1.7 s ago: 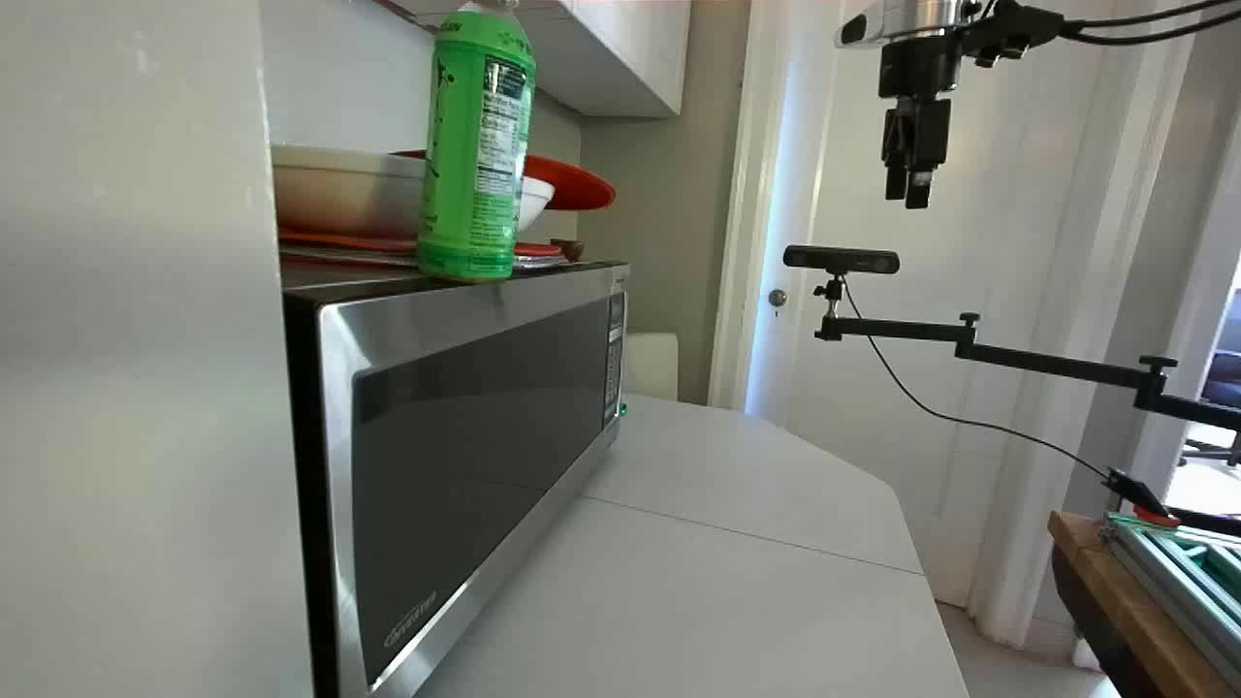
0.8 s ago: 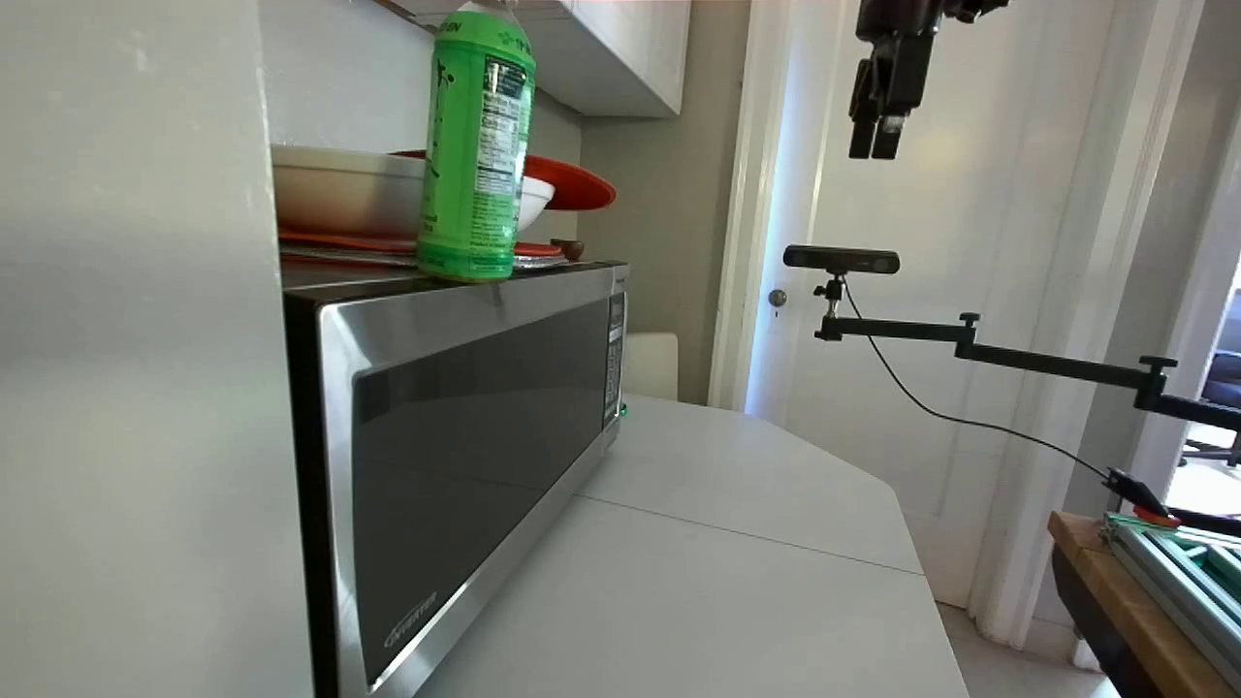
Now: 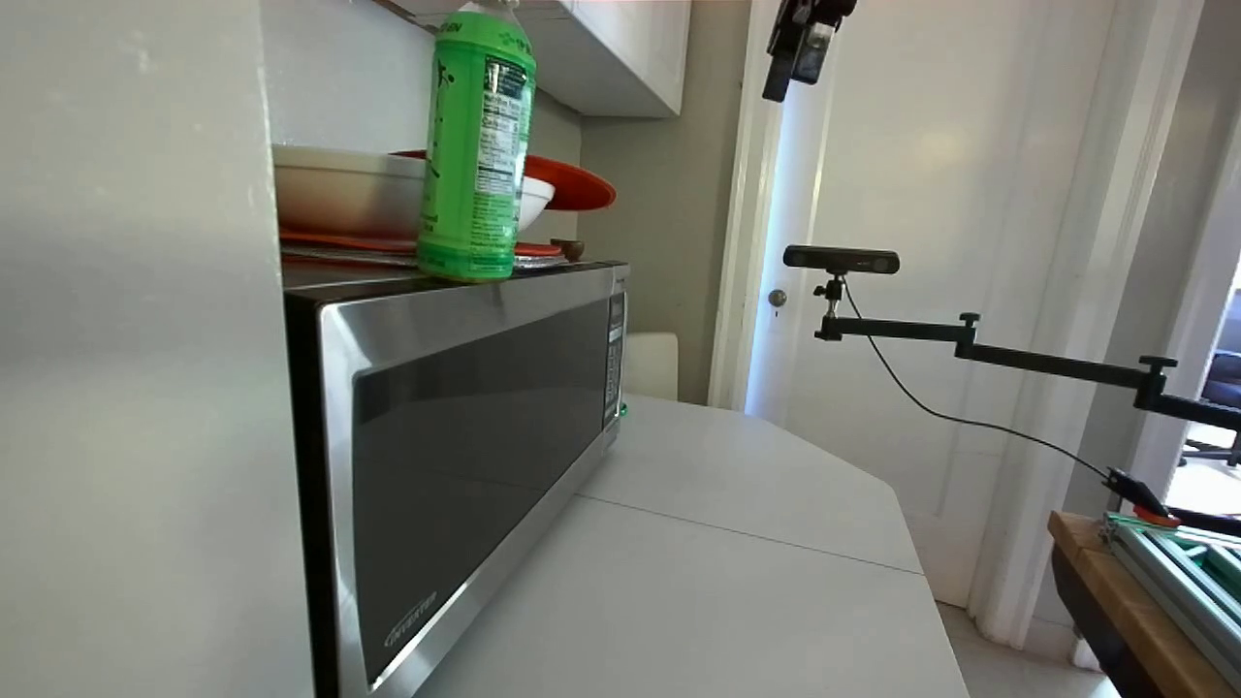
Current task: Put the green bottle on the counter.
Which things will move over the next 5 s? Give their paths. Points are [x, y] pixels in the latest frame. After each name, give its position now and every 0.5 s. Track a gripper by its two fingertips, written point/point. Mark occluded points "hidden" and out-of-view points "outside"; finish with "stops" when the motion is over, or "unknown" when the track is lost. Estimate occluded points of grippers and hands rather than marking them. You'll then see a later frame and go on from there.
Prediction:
green bottle: [477, 136] [477, 136] [477, 136] [477, 136] [477, 136] [477, 136] [477, 136] [477, 136] [482, 132] [499, 120] [542, 135]
gripper: [773, 99]/[801, 84] [756, 84]/[787, 65] [675, 19]/outside [617, 2]/outside [581, 3]/outside [543, 2]/outside [510, 5]/outside [492, 12]/outside [484, 20]/outside [481, 14]/outside outside

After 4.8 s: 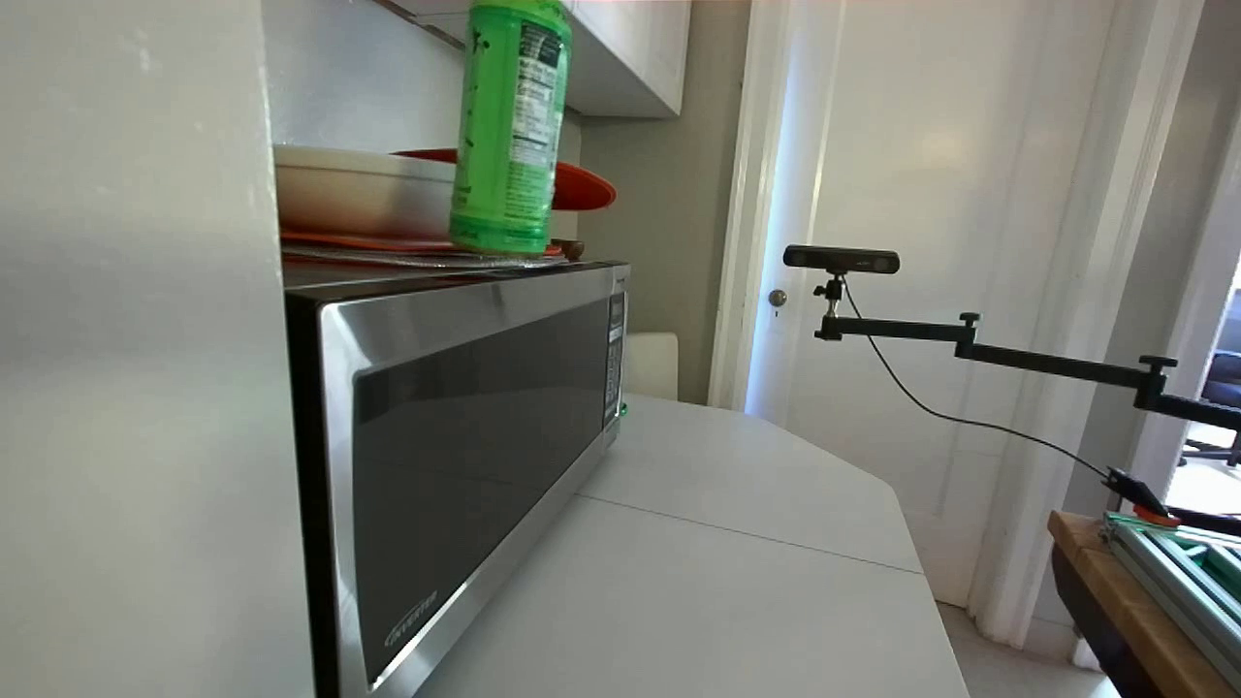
green bottle: [510, 112] [589, 169] [669, 226] [741, 282] [719, 328] [710, 376] [711, 393] [711, 400] [710, 407] stops
gripper: outside [681, 7]/outside [719, 150]/[734, 145] [739, 206]/[750, 203] [718, 261]/[722, 262] [715, 318]/[716, 322] [714, 332]/[714, 337] [715, 343]/[714, 347] [715, 348]/[713, 353] stops

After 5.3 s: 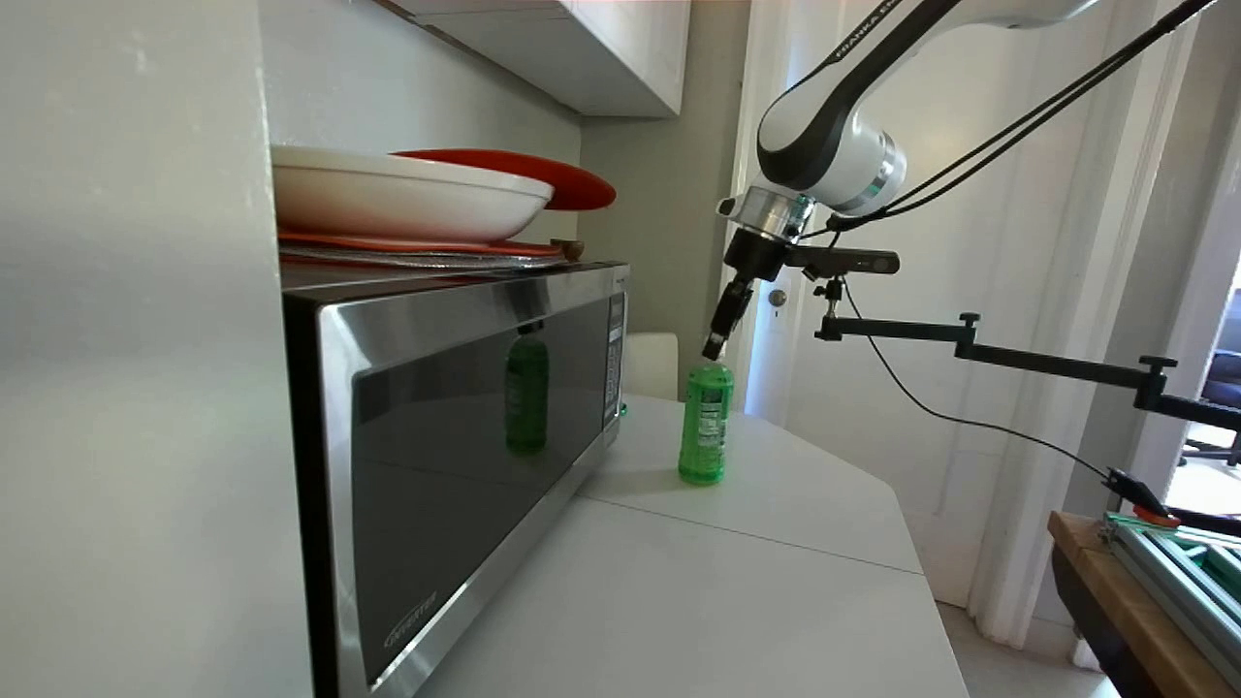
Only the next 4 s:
gripper: [715, 353]/[711, 359] [719, 342]/[710, 352] [711, 271]/[707, 276] [743, 208]/[760, 195] [747, 205]/[766, 191] [746, 224]/[761, 212] [750, 238]/[759, 230] stops

